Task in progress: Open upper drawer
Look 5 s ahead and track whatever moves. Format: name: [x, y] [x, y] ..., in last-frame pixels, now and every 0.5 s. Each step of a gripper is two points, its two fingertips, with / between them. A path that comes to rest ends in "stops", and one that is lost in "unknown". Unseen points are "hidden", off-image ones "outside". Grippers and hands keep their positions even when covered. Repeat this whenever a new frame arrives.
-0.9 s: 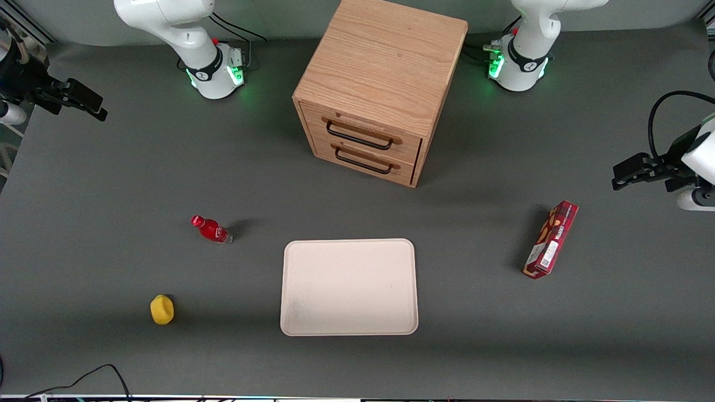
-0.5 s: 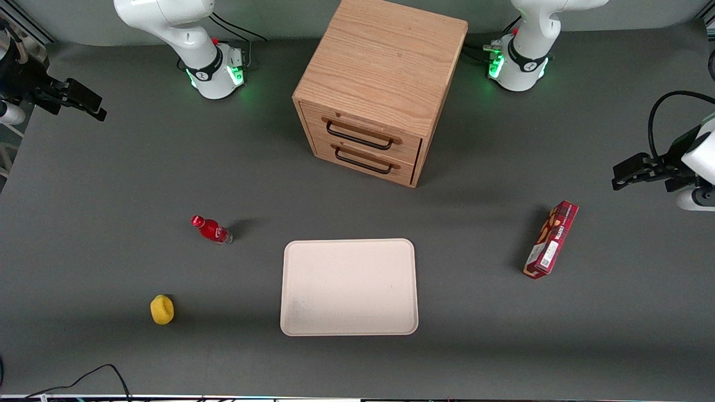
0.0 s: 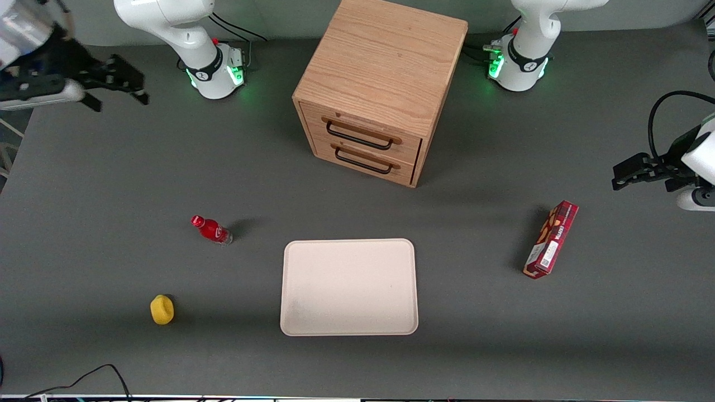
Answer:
upper wooden drawer with black handle: [374, 96] [374, 96] [374, 96] [374, 96] [374, 96] [374, 96] [374, 96] [365, 118] [358, 134] [352, 148] [347, 161]
gripper: [105, 108]/[148, 101] [231, 115]/[265, 93] [301, 145]/[324, 113] [337, 156]/[356, 125] [337, 161]/[356, 131] [344, 163]/[361, 133] [345, 169]/[362, 139] [334, 195]/[354, 167] [325, 211]/[346, 183] [316, 226]/[337, 199] [303, 244]/[326, 217]

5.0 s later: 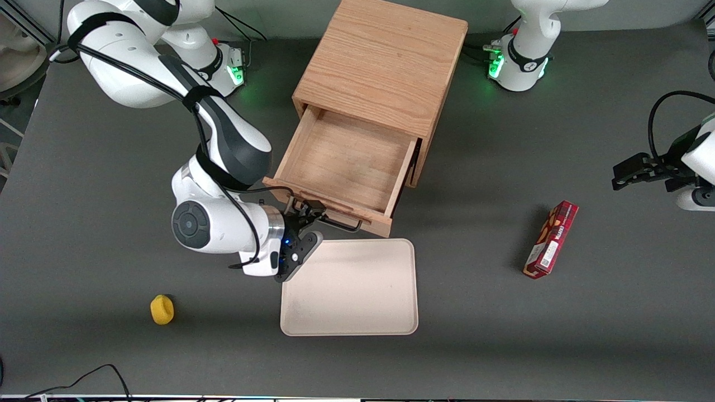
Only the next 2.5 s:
upper wooden drawer with black handle: [346, 162] [341, 174] stops
gripper: [303, 244]/[325, 218] [281, 263]/[302, 233] [242, 236]/[271, 200] [120, 128]/[170, 108] [56, 105]/[102, 101] [67, 121]/[106, 120]

